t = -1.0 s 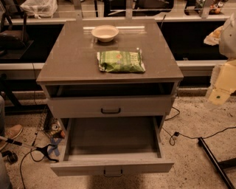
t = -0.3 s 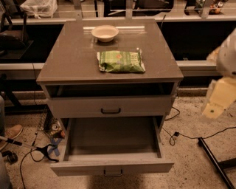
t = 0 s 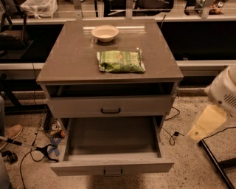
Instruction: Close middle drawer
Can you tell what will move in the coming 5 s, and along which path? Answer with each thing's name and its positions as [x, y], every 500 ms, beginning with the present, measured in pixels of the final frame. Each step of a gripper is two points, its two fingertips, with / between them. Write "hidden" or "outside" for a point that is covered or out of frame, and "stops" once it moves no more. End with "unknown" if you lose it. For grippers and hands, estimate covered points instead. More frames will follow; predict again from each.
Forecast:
gray drawer with black handle: [112, 145] [112, 145] [112, 145] [112, 145] [112, 145] [112, 145] [112, 145] [112, 143] [112, 137] [112, 133] [112, 128]
robot gripper: [191, 142]/[188, 133] [169, 162]/[167, 157] [169, 171]/[166, 165] [166, 173]/[164, 167] [162, 178]/[160, 174] [158, 181]/[157, 177] [157, 182]/[156, 178] [155, 179]/[154, 175] [149, 173]/[148, 169] [146, 164]/[145, 160] [145, 161]/[144, 158]

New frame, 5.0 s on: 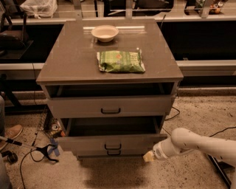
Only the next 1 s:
gray drawer with black handle: [112, 128] [112, 126] [112, 121]
robot gripper: [145, 161]/[144, 158] [142, 150]/[141, 146] [140, 144]/[139, 141]

